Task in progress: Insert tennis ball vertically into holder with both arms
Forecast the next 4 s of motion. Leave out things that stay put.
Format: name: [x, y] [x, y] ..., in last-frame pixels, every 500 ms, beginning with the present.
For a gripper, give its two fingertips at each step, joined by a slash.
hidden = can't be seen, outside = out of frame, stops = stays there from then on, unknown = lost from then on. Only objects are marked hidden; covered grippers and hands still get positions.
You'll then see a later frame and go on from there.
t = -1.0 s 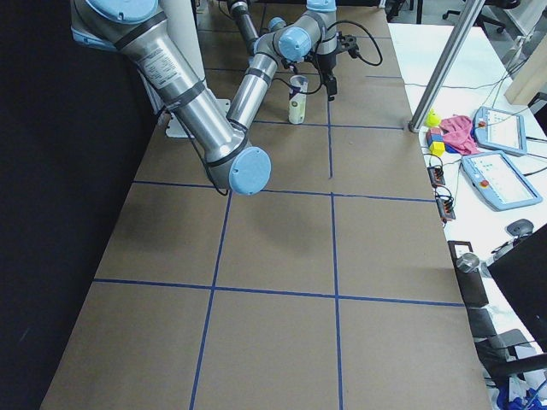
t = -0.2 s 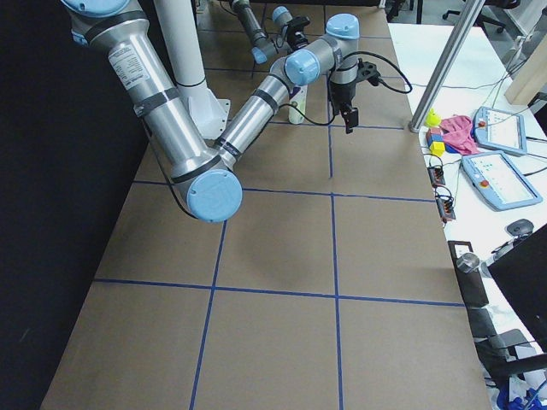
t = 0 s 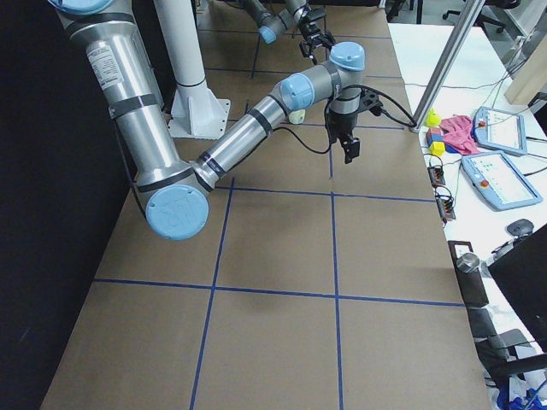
robot's left gripper: [333, 57]/[317, 64] [341, 42]/[326, 48] [351, 15]/[337, 23] outside outside/[311, 2] outside/[306, 1] stops
robot's right gripper: [334, 144]/[348, 162] [324, 178]/[340, 199] [303, 220]/[320, 245] [288, 246]/[300, 275] [282, 261]/[292, 291] [280, 266]/[288, 297] [281, 265]/[289, 296] stops

